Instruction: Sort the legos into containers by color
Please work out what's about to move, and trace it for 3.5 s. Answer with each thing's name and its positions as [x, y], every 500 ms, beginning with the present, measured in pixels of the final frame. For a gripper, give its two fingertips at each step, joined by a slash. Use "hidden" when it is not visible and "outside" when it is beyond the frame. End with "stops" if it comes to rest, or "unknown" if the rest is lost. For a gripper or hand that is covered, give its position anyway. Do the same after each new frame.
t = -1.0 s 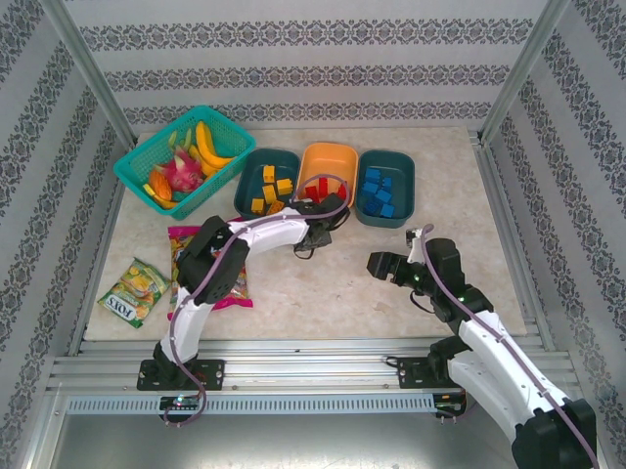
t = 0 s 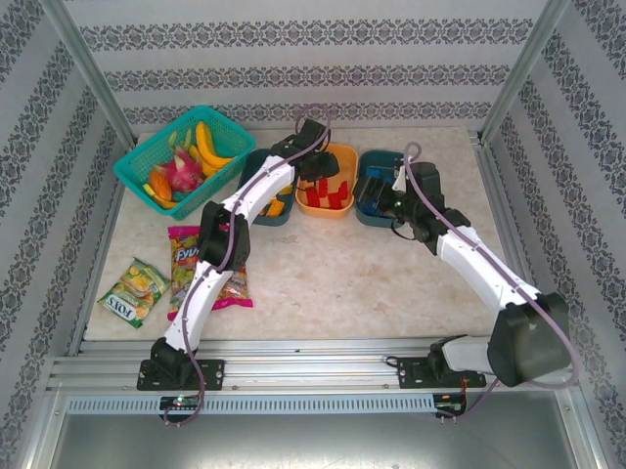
robot's left gripper: [320, 173]/[332, 169] [327, 170]/[338, 165] [326, 172]/[342, 166] [319, 154]/[339, 146] [255, 200]/[289, 191] [171, 244]/[211, 238] [167, 250]/[203, 247] [176, 223]/[209, 220]
robot's right gripper: [357, 187]/[377, 198] [355, 182]/[374, 193] [355, 181]/[374, 194] [359, 183]/[381, 193] [387, 197]/[421, 205] [409, 227]/[446, 233] [411, 227]/[446, 230] [411, 209]/[444, 212]

